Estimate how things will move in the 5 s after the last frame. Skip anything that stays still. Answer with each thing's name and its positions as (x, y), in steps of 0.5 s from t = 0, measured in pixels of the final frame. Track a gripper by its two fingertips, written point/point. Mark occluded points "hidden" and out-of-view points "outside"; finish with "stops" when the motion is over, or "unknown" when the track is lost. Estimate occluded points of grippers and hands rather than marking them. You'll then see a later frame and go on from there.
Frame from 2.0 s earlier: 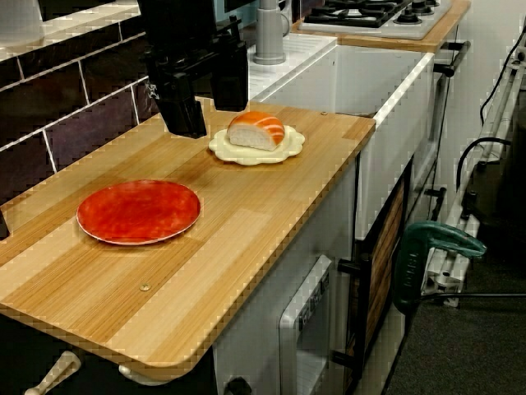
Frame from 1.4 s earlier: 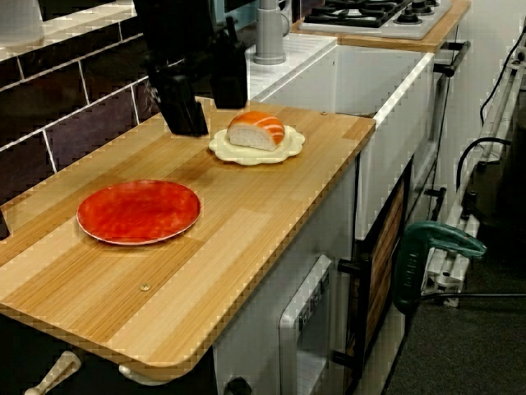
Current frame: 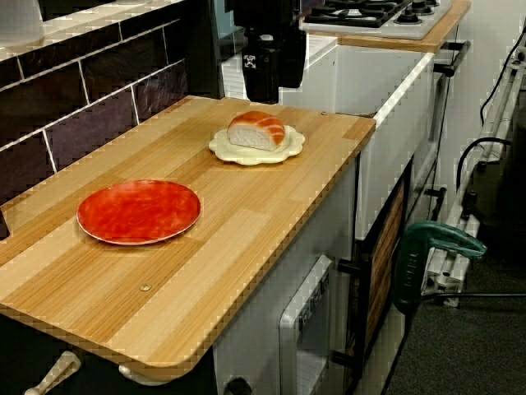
salmon sushi toy: (256, 131) (255, 131) (254, 132) (253, 134) (217, 130) (172, 125) (127, 119) (149, 152) (170, 185) (178, 198) (178, 198)
black robot gripper: (265, 102)/(289, 86) (262, 128)/(285, 111) (253, 139)/(274, 123) (244, 149)/(263, 134) (205, 149)/(225, 133) (158, 146)/(181, 128) (112, 142)/(136, 123) (135, 173)/(160, 151) (158, 204)/(183, 179) (164, 198)/(189, 171) (157, 168)/(183, 138)

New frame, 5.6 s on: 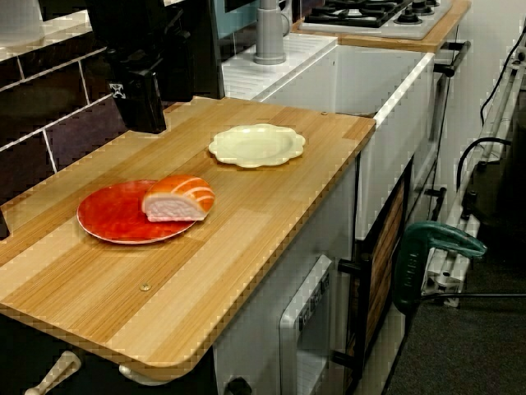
salmon sushi toy: (178, 198) (178, 198) (178, 198) (178, 199) (178, 200) (184, 174) (195, 132) (211, 96) (239, 98) (255, 114) (256, 123)
black robot gripper: (150, 131)/(177, 100) (156, 154)/(186, 123) (163, 178)/(195, 146) (166, 197)/(197, 167) (168, 213)/(195, 186) (175, 194)/(200, 170) (185, 151)/(210, 131) (200, 114)/(226, 97) (228, 113)/(254, 97) (246, 127)/(270, 112) (250, 135)/(274, 118)

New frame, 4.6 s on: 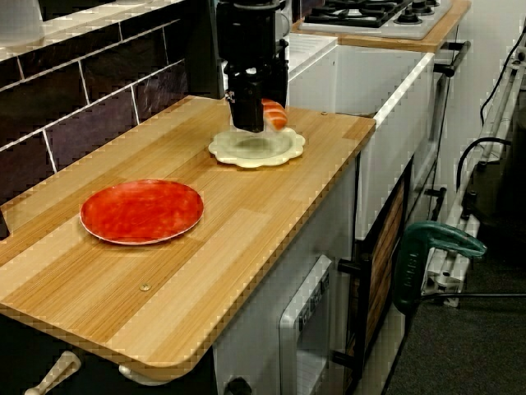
salmon sushi toy: (258, 117) (255, 125) (253, 133) (251, 139) (251, 139) (250, 137) (250, 134) (229, 135) (195, 139) (161, 142) (157, 146)
black robot gripper: (250, 130)/(273, 114) (250, 136)/(274, 118) (249, 143)/(275, 123) (250, 149)/(277, 127) (253, 156)/(281, 132) (253, 154)/(277, 133) (253, 153)/(274, 134) (232, 155)/(252, 136) (197, 159)/(218, 140) (162, 163)/(183, 144) (158, 148)/(182, 127)

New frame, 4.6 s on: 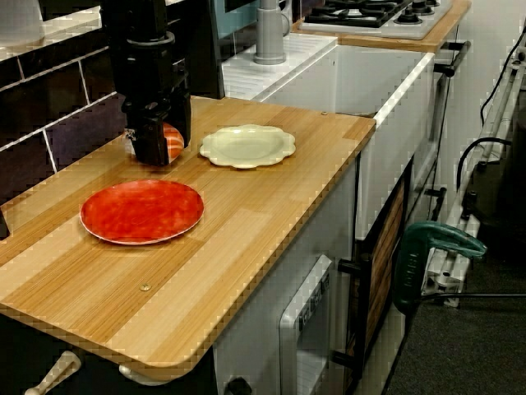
salmon sushi toy: (155, 143) (158, 146) (161, 149) stops
red round plate: (142, 211) (142, 211) (142, 211) (142, 211) (142, 211) (142, 212) (141, 212) (143, 211) (158, 204) (173, 198) (176, 197)
cream scalloped plate: (247, 146) (247, 146) (247, 146) (247, 146) (247, 146) (247, 146) (247, 146) (248, 146) (253, 141) (258, 137) (259, 136)
black robot gripper: (155, 164)/(177, 145) (159, 144)/(183, 123) (163, 125)/(190, 101) (175, 108)/(203, 82) (192, 135)/(227, 107) (196, 162)/(234, 134) (192, 181)/(227, 156) (191, 195)/(224, 172) (206, 187)/(237, 164) (221, 179)/(250, 156) (228, 171)/(256, 147)

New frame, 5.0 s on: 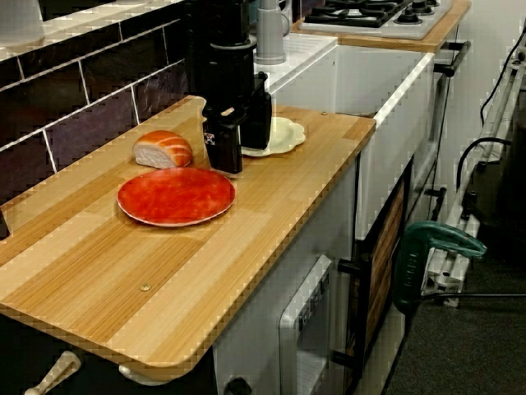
cream scalloped plate: (259, 136) (259, 136) (259, 136) (259, 136) (266, 132) (275, 127) (283, 121) (285, 121) (282, 124) stops
black robot gripper: (228, 171)/(256, 147) (232, 167)/(258, 143) (234, 163)/(260, 140) (233, 159)/(259, 136) (242, 155)/(267, 134) (254, 151)/(278, 131) (265, 147)/(288, 128) (263, 148)/(286, 129) (251, 153)/(275, 132) (235, 155)/(261, 132) (203, 146)/(232, 124)

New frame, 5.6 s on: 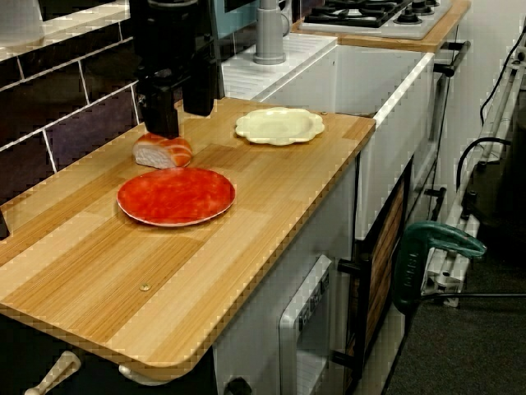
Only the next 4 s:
salmon sushi toy: (163, 151) (163, 151) (163, 151) (163, 151) (165, 141) (168, 130) (163, 123) (146, 123) (130, 123)
red round plate: (176, 197) (176, 197) (176, 197) (176, 197) (161, 198) (143, 199) (131, 200) stops
black robot gripper: (165, 136)/(197, 114) (151, 145)/(182, 121) (145, 154)/(174, 129) (149, 164)/(178, 138) (155, 159)/(181, 134) (161, 150)/(184, 126) (158, 144)/(180, 121) (141, 145)/(165, 121) (124, 146)/(150, 122)

